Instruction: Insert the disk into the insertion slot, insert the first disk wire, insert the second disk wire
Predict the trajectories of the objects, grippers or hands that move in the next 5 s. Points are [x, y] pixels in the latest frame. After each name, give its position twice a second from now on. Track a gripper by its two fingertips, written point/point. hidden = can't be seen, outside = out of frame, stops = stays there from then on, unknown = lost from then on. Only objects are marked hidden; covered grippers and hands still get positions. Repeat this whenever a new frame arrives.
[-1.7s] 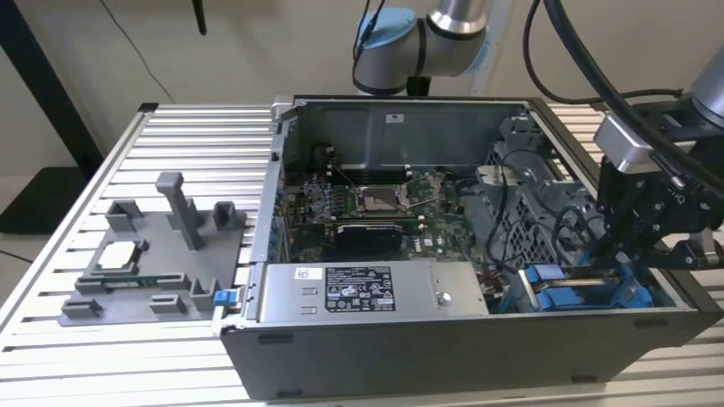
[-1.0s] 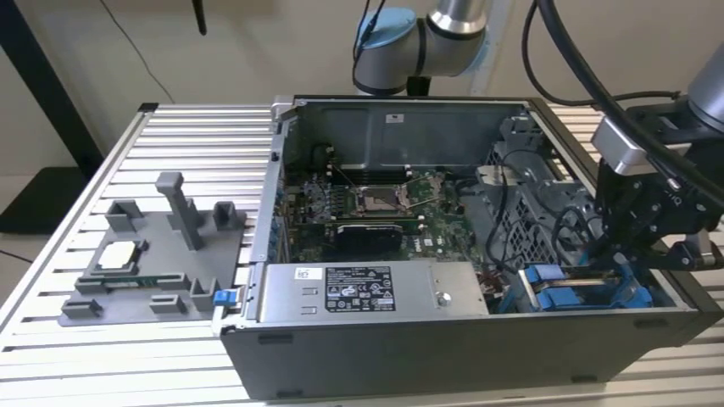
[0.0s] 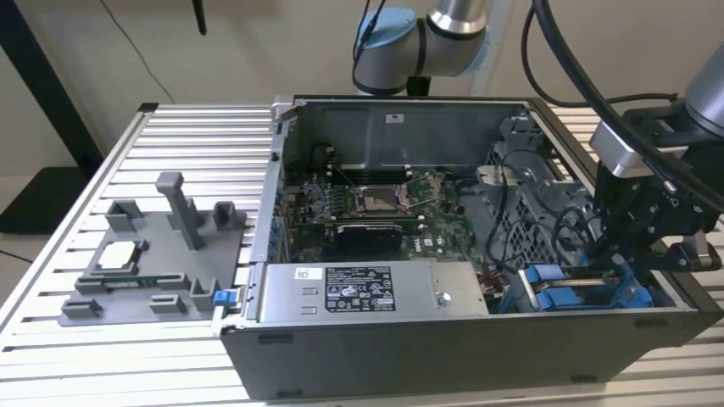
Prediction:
gripper: [604, 258]/[604, 258] [604, 258]/[604, 258] [603, 257]/[603, 257] [603, 257]/[603, 257] [603, 258]/[603, 258] [601, 260]/[601, 260] [592, 237]/[618, 280] [592, 217]/[633, 285] [595, 212]/[636, 281] [601, 204]/[644, 273] [608, 192]/[654, 262]

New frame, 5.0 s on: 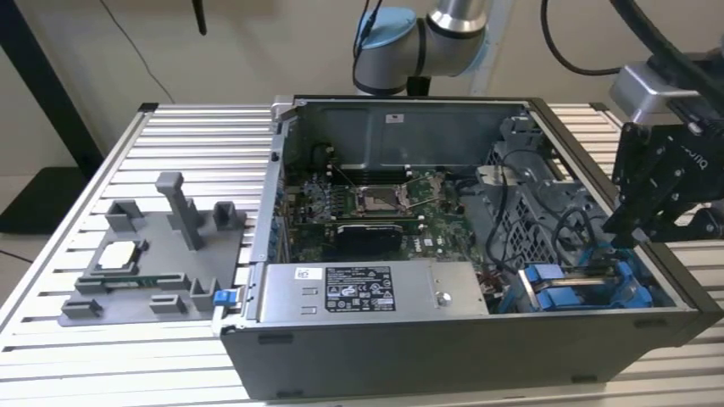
gripper: [608, 192]/[654, 262] [611, 188]/[658, 258] [611, 188]/[659, 257] [612, 186]/[660, 256] [614, 184]/[662, 253] [613, 179]/[662, 247] [610, 175]/[657, 241] [613, 177]/[659, 242] [619, 179]/[666, 244] [620, 182]/[666, 247] [618, 186]/[664, 251]

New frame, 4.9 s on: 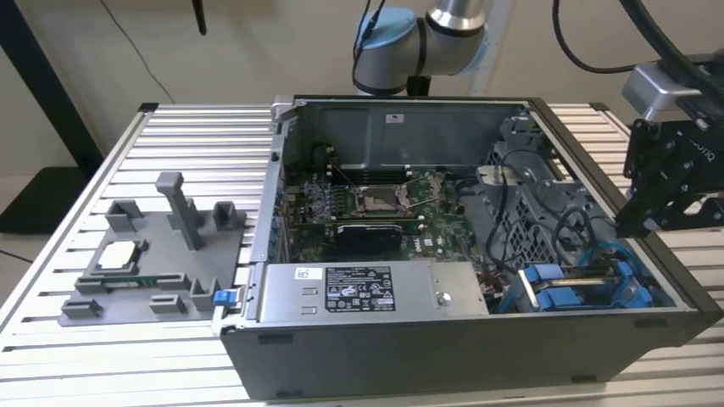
gripper: [619, 186]/[664, 250] [618, 187]/[663, 252] [630, 226]/[630, 226] [631, 224]/[631, 224] [631, 213]/[631, 213] [619, 208]/[619, 208] [602, 209]/[602, 209] [590, 213]/[590, 213] [590, 223]/[590, 223] [591, 229]/[591, 229] [591, 229]/[591, 229]

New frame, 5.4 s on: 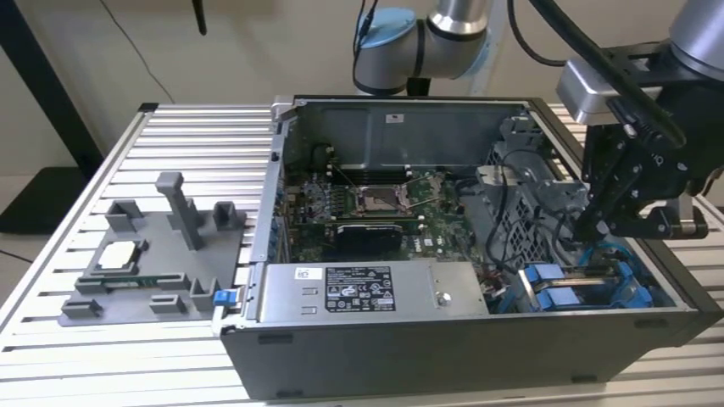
gripper: [591, 231]/[591, 231] [590, 236]/[590, 236] [589, 240]/[589, 240] [590, 243]/[590, 243] [592, 246]/[592, 246] [595, 248]/[595, 248] stops

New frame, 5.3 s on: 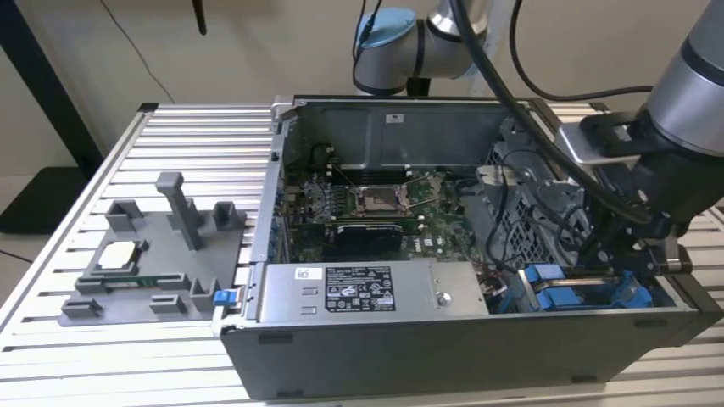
gripper: [595, 254]/[595, 254] [595, 255]/[595, 255] [595, 256]/[595, 256] [594, 257]/[594, 257] [593, 259]/[593, 259] [584, 236]/[607, 281] [584, 215]/[620, 287] [590, 206]/[628, 278] [596, 198]/[635, 271] [601, 190]/[642, 263] [607, 179]/[651, 253]

